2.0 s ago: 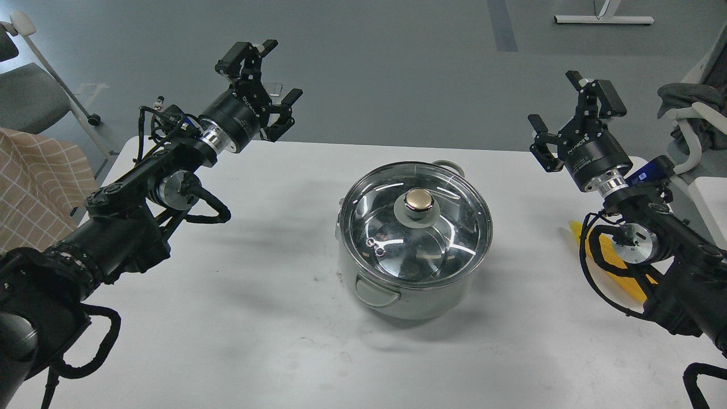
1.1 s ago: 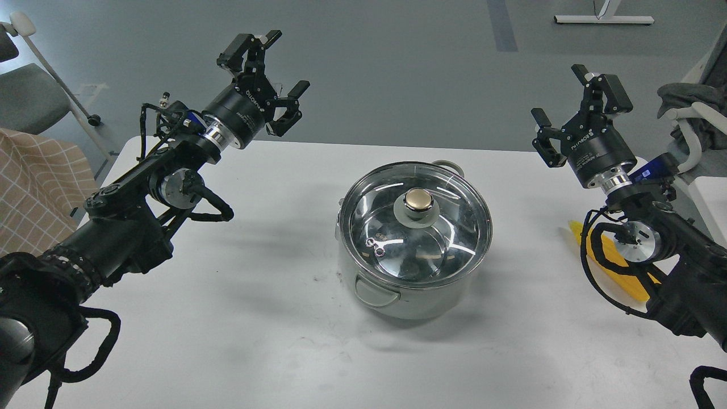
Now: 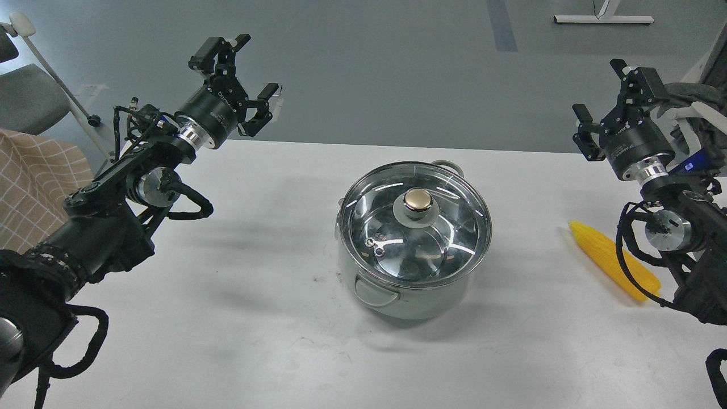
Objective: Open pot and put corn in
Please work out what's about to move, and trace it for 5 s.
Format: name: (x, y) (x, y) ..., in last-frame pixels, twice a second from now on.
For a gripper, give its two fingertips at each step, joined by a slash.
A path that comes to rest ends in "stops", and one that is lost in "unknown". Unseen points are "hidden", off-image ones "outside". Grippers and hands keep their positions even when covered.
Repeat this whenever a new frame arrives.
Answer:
robot's left gripper: (245, 40)/(273, 84) (241, 30)/(272, 73) (242, 27)/(275, 70) (247, 25)/(280, 68) outside/(282, 33) (391, 36)/(367, 39) (444, 168)/(420, 123) (450, 213)/(430, 167) (442, 223)/(421, 182) (439, 221)/(424, 194) (437, 206)/(431, 196)
robot's right gripper: (611, 65)/(575, 106) (593, 61)/(560, 102) (582, 65)/(549, 106) (584, 62)/(550, 103) (590, 59)/(556, 101) (592, 66)/(559, 107) (615, 80)/(582, 120) (613, 83)/(580, 123) stops

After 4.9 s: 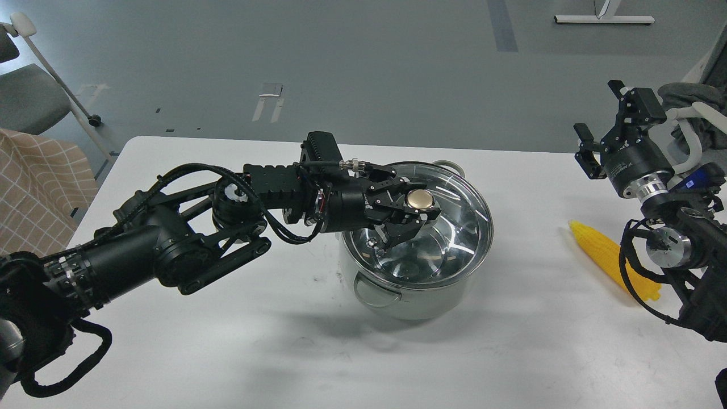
glass pot lid: (417, 223) (341, 186) (268, 153) (231, 196) (196, 242) (190, 255) (188, 260) (187, 263) stops
robot's left gripper: (435, 208)/(430, 197) (414, 156)/(408, 144) (278, 142)/(271, 130) (217, 194)/(208, 185) (200, 231)/(188, 222) (197, 242)/(179, 228) (199, 251)/(173, 233) (200, 256)/(169, 233) (198, 254)/(171, 235) (188, 248)/(182, 244) (198, 258)/(164, 234)
robot's right gripper: (609, 86)/(577, 126) (606, 89)/(573, 128) (605, 89)/(573, 128) (601, 91)/(569, 130) (600, 93)/(568, 132) stops

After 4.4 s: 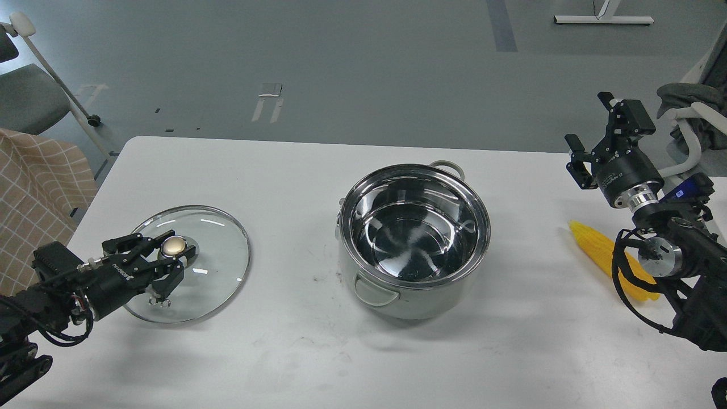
yellow corn cob: (615, 261) (615, 261) (615, 261) (615, 261) (615, 261) (615, 261) (615, 261) (615, 261) (615, 202) (586, 109) (445, 124)
robot's left gripper: (187, 247)/(183, 245) (198, 258)/(164, 235) (186, 177)/(148, 161) (186, 17)/(167, 36) outside outside outside outside outside outside outside
robot's right gripper: (599, 97)/(568, 136) (599, 97)/(568, 136) (600, 85)/(567, 125) (620, 45)/(610, 87) (665, 153)/(708, 149) (655, 235)/(698, 222) (628, 253)/(669, 240) (614, 269)/(626, 264) (621, 232)/(621, 232) (585, 107)/(585, 107) (462, 147)/(462, 147)

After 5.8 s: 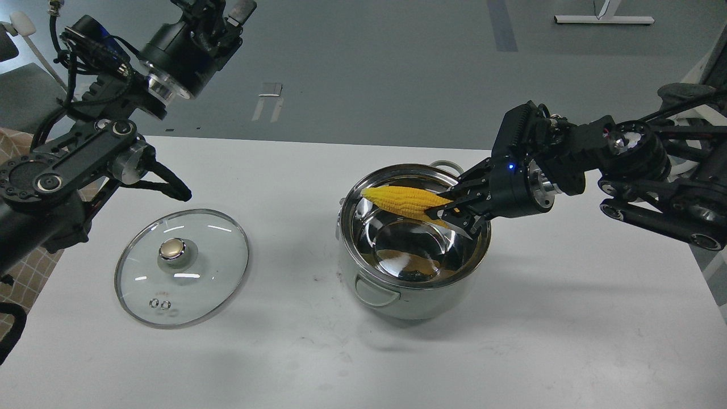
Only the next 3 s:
yellow corn cob: (413, 204) (403, 215) (406, 225) (409, 236) (411, 246) stops
robot's left gripper: outside/(249, 0) outside/(249, 1) outside/(250, 1) outside/(250, 2) outside/(250, 3) outside/(248, 11) (251, 31)/(277, 77)
robot's right gripper: (436, 217)/(436, 217) (427, 226)/(427, 225) (429, 238)/(432, 230) (425, 250)/(438, 217) (414, 200)/(437, 165) outside/(490, 17) (541, 10)/(519, 57)

